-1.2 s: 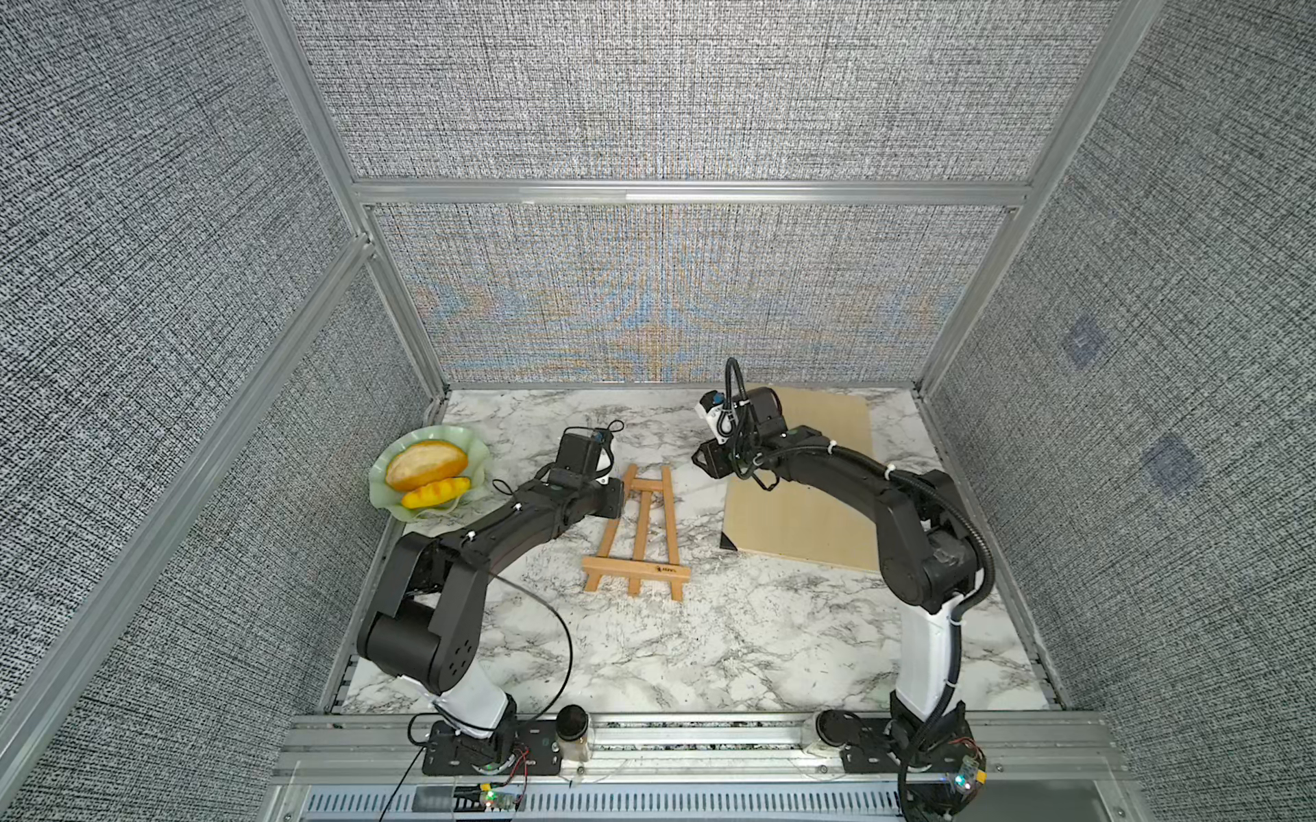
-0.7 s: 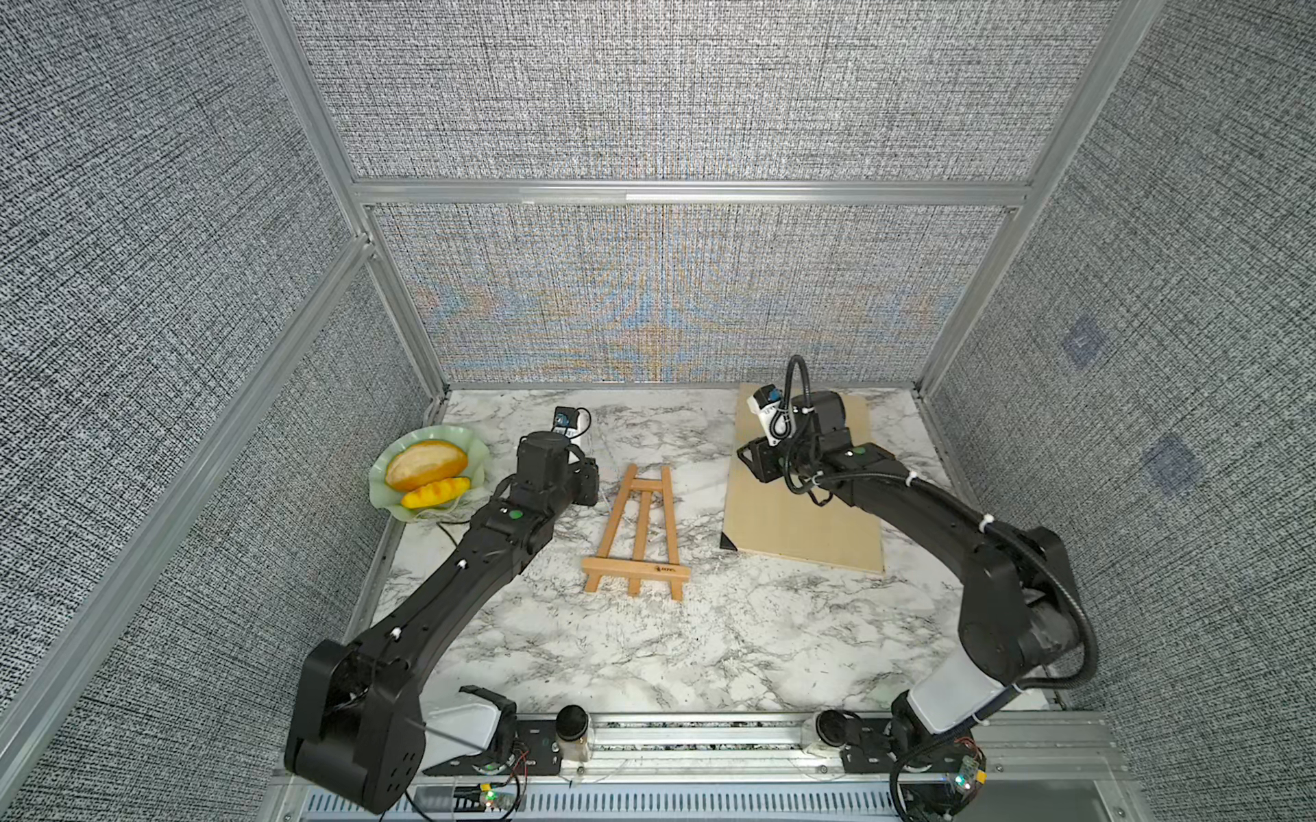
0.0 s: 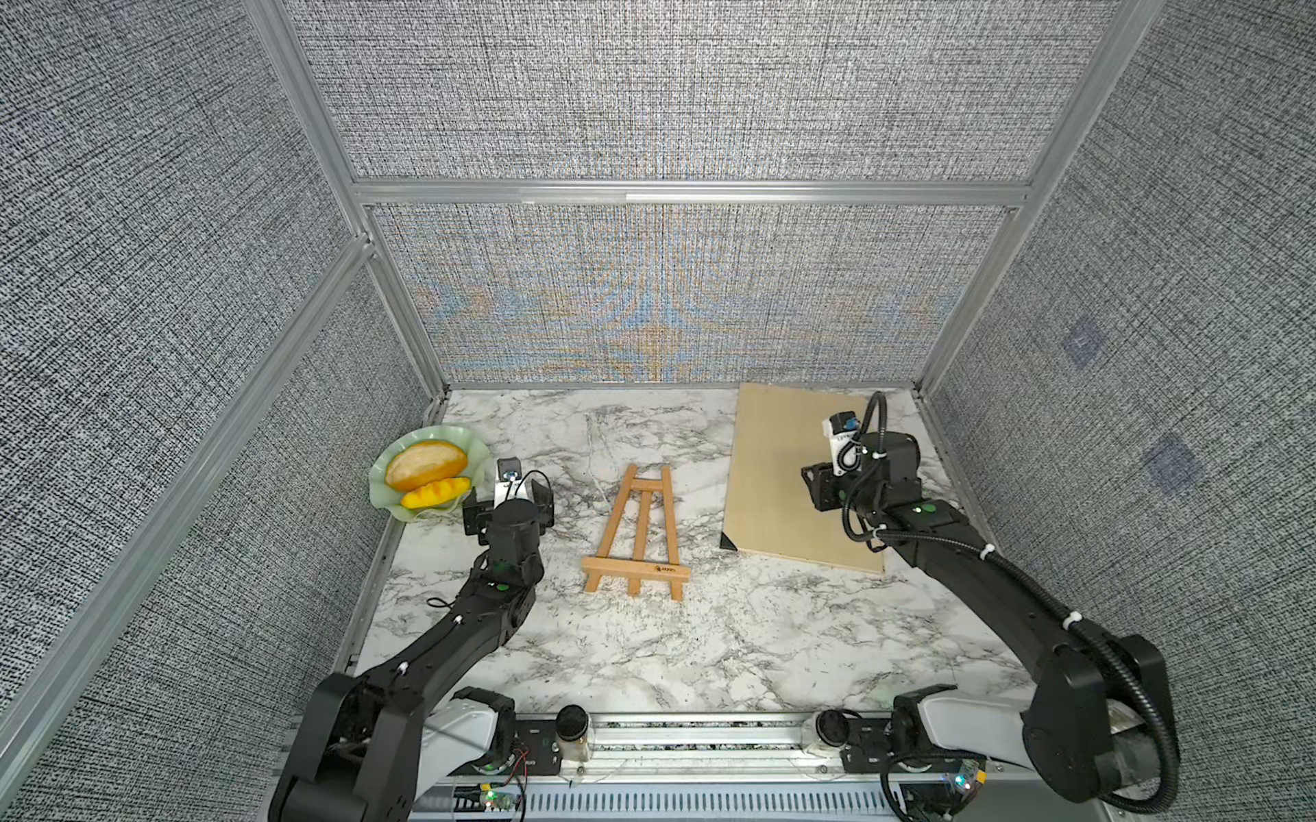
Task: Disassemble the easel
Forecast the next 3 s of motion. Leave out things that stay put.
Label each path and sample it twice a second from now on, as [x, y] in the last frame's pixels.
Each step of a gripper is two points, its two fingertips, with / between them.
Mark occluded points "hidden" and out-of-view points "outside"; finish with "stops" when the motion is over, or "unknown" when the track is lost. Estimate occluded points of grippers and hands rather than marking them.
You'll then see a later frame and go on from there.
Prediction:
robot's left gripper: [476, 490]/[530, 482] [464, 519]/[518, 506] [470, 520]/[523, 513] [474, 508]/[528, 502] stops
robot's right gripper: [802, 471]/[820, 468] [844, 483]/[864, 484] [864, 497]/[887, 500] [869, 505]/[891, 509] [867, 502]/[889, 505] [852, 492]/[889, 495] [844, 491]/[892, 495]

